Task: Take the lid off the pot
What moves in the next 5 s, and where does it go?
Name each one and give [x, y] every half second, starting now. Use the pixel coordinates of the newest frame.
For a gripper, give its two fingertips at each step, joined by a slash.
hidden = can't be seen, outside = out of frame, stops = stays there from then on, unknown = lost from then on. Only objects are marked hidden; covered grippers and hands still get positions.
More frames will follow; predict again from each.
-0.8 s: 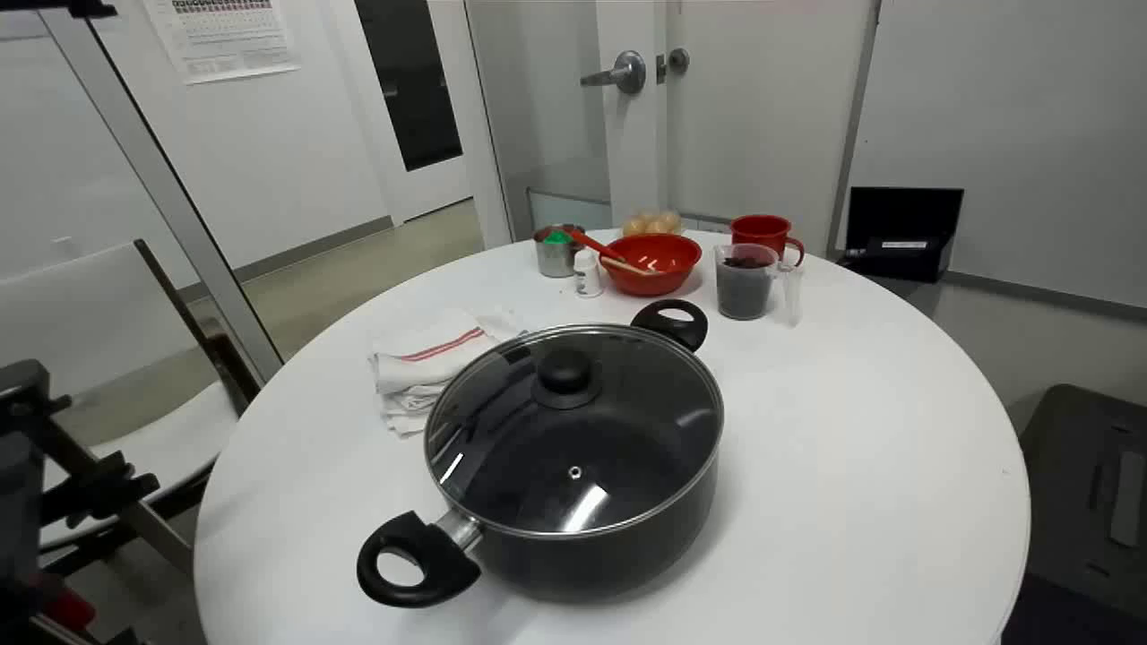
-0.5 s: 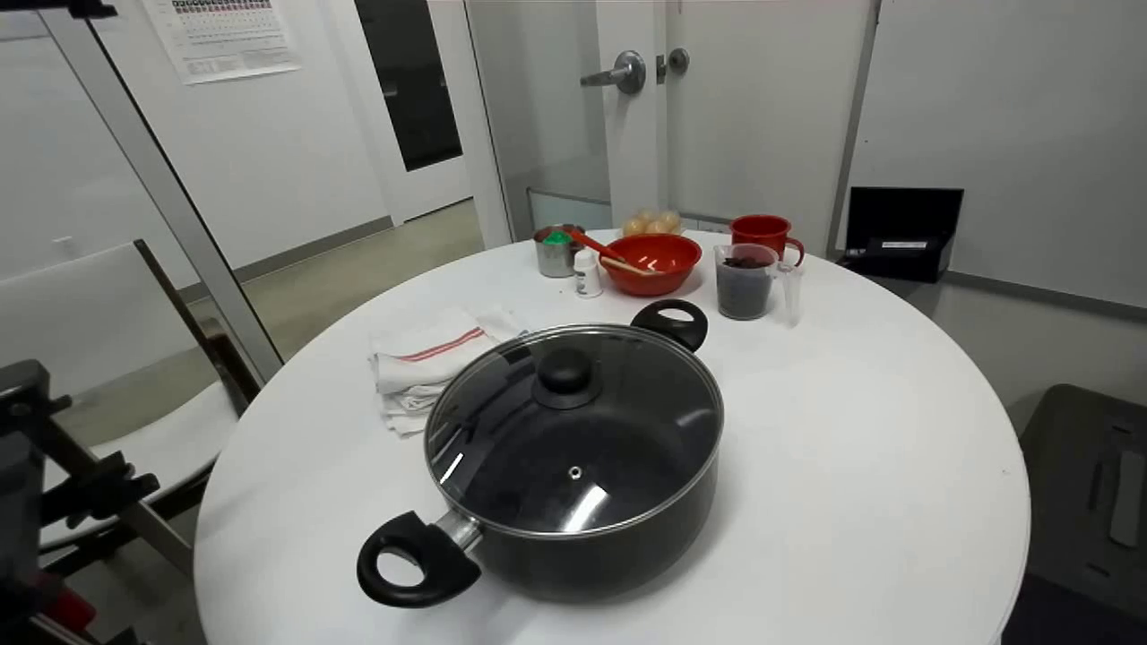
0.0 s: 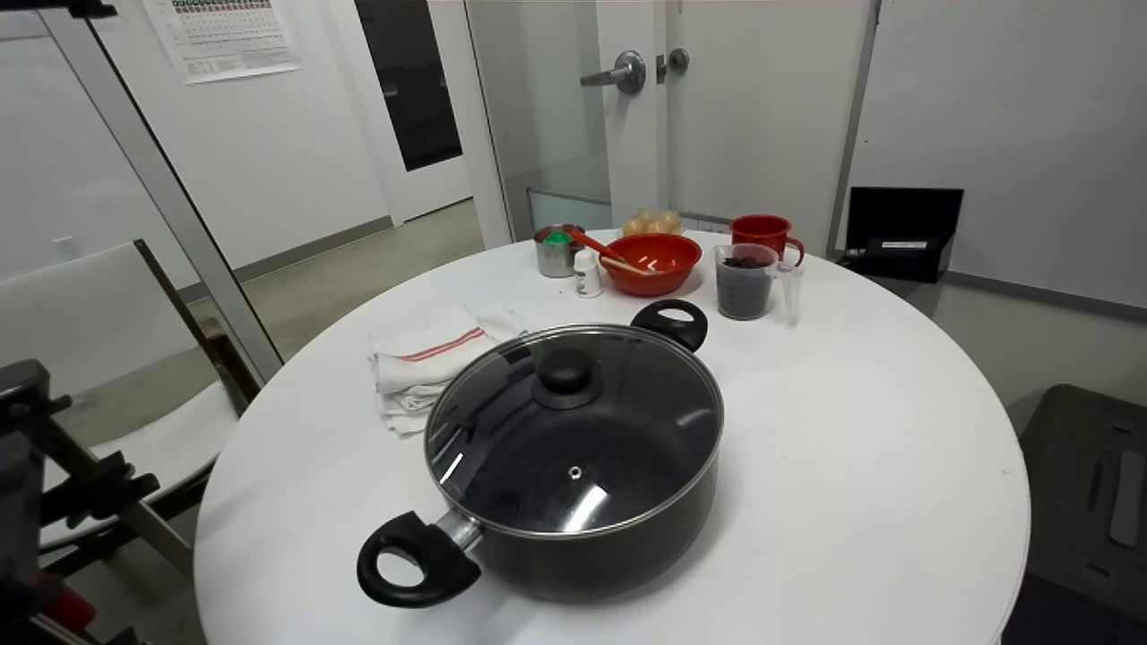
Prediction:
gripper: outside outside outside [86, 32]/[94, 63] [314, 188]/[290, 178] [441, 280]/[408, 252] [493, 329]/[462, 285] [534, 377]/[504, 323] [564, 392]/[532, 337] [568, 398]/[545, 358] [570, 396]/[553, 366]

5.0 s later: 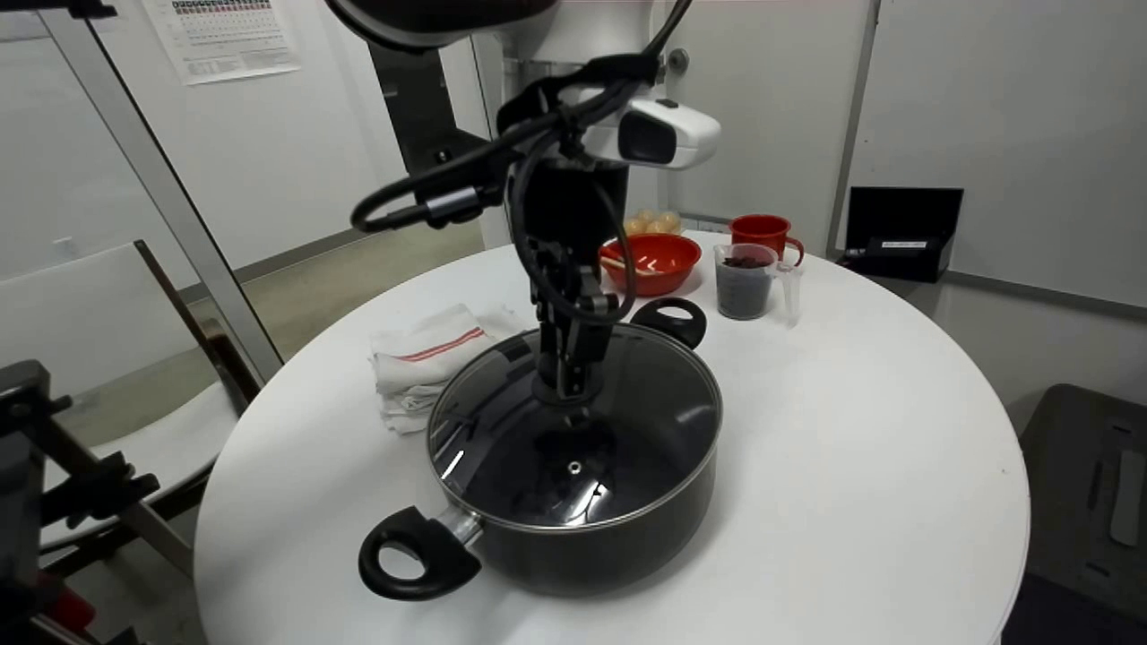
glass pot lid with black knob: [573, 423] [570, 394] [529, 322] [487, 270] [453, 234] [445, 241] [457, 283] [467, 302] [477, 322] [481, 333] [482, 336]
gripper: [570, 396]/[553, 366] [564, 371]/[546, 342] [524, 294]/[502, 277] [486, 227]/[458, 224] [455, 197]/[426, 201] [449, 208]/[419, 213] [469, 258]/[439, 258] [480, 287]/[450, 285] [490, 300]/[460, 298] [496, 312]/[466, 310] [498, 310]/[465, 308]

